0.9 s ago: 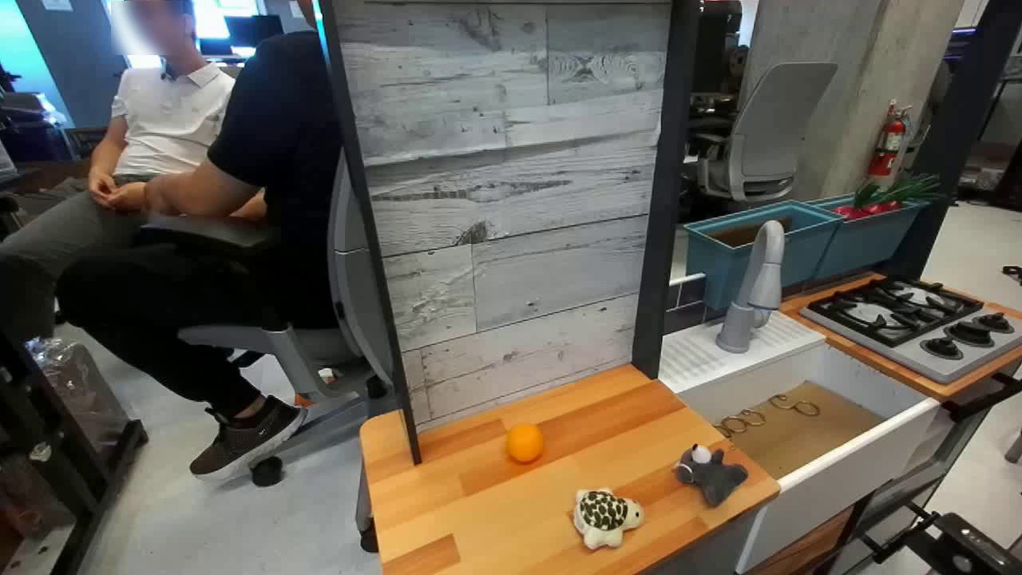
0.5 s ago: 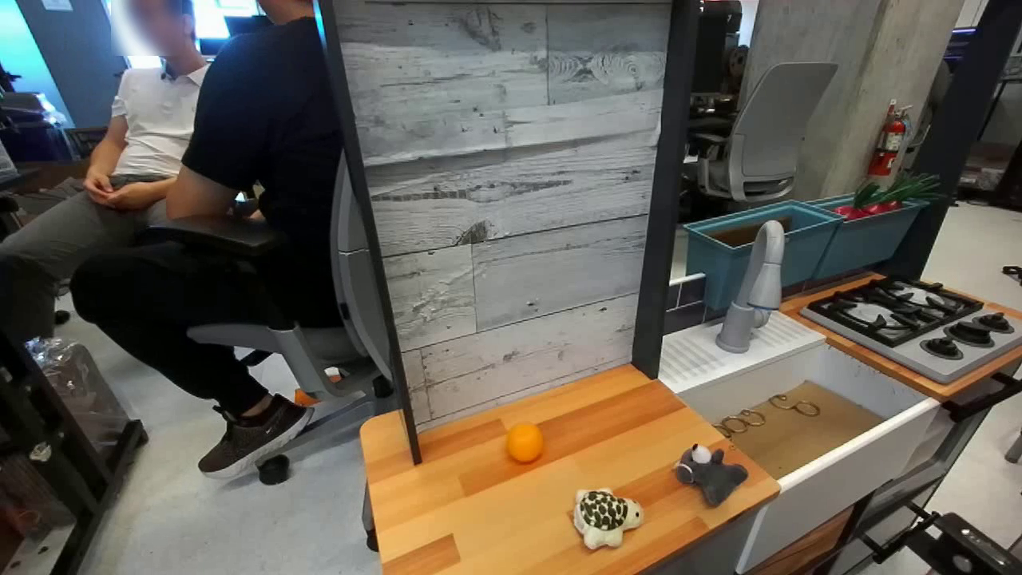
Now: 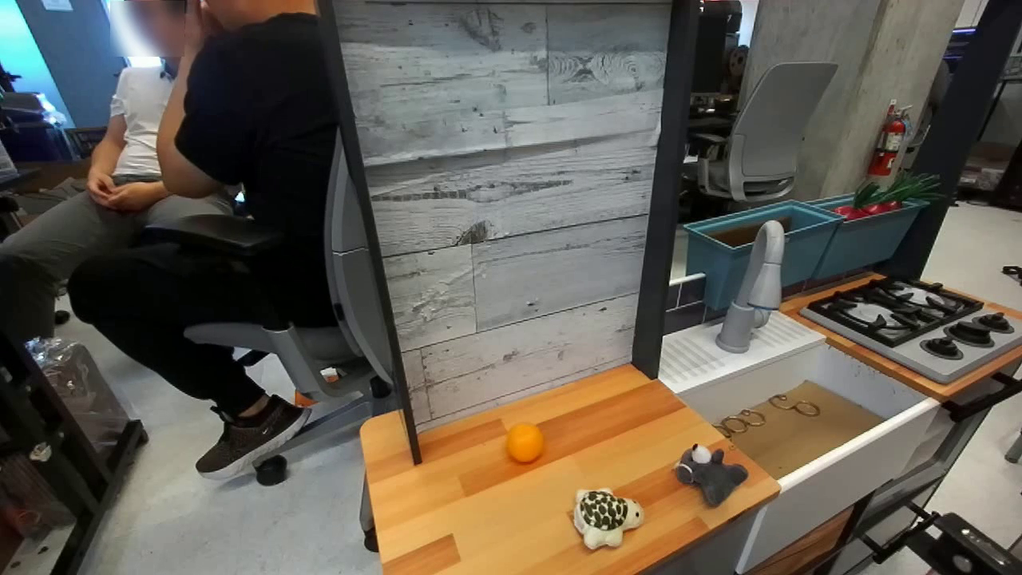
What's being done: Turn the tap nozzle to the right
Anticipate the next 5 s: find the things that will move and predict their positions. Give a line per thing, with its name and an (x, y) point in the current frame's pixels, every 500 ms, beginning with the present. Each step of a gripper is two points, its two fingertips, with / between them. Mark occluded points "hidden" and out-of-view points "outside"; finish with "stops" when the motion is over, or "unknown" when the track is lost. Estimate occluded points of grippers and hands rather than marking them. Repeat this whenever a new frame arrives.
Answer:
grey curved tap nozzle: (759, 278) (759, 278) (759, 278) (759, 278) (759, 278) (759, 278) (759, 278) (759, 278) (764, 276) (770, 274) (781, 271)
black robot gripper: outside outside (936, 195)/(1019, 195) (831, 259)/(917, 249) (760, 287)/(848, 275) (747, 293)/(831, 283) (733, 298)/(814, 291) (722, 303)/(800, 299) (745, 303)/(825, 300) (769, 302)/(851, 299) (798, 293)/(881, 293)

